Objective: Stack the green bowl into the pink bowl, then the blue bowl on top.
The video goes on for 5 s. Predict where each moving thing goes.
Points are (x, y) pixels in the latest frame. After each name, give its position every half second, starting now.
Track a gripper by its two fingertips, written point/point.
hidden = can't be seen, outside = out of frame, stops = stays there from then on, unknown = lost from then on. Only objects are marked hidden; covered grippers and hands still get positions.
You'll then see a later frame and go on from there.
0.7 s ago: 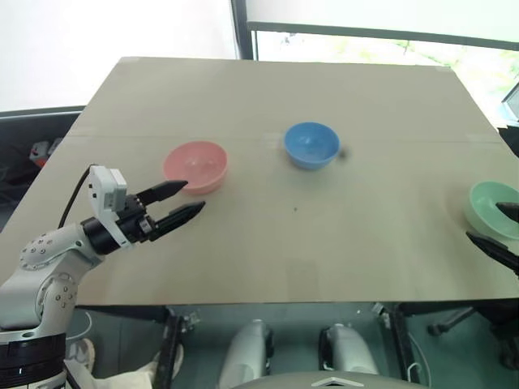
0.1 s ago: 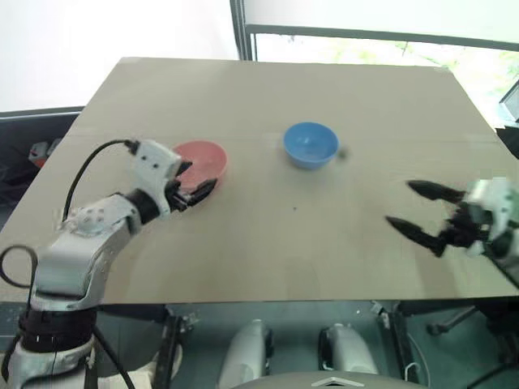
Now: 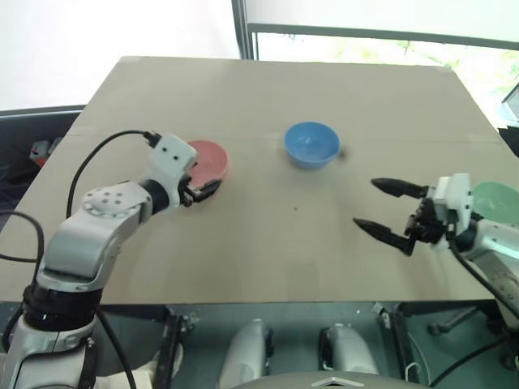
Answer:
pink bowl: (195, 167) (244, 179) (302, 195) (309, 199) (315, 202) (315, 202) (315, 202) (312, 200) (304, 195) (301, 199) (292, 200)
green bowl: (497, 211) (497, 211) (497, 211) (497, 210) (497, 209) (451, 186) (324, 179) (312, 199) (304, 187) (300, 200) (288, 198)
blue bowl: (311, 145) (311, 145) (311, 145) (311, 145) (311, 145) (311, 145) (310, 145) (304, 144) (300, 143) (297, 128) (311, 142)
left gripper: (197, 164)/(221, 180) (248, 187)/(262, 199) (304, 211)/(311, 221) (297, 186)/(304, 210) (290, 161)/(298, 199) (275, 170)/(284, 206) (251, 186)/(262, 221) (246, 189)/(259, 222) (240, 192)/(257, 225) (238, 192)/(258, 225) (245, 187)/(265, 218)
right gripper: (371, 181)/(353, 219) (363, 187)/(345, 225) (362, 194)/(341, 233) (423, 200)/(406, 223) (483, 206)/(470, 214) (439, 190)/(429, 196) (324, 162)/(307, 179) (319, 125)/(302, 152) (299, 136)/(286, 151) (286, 133)/(277, 139) (304, 158)/(291, 169)

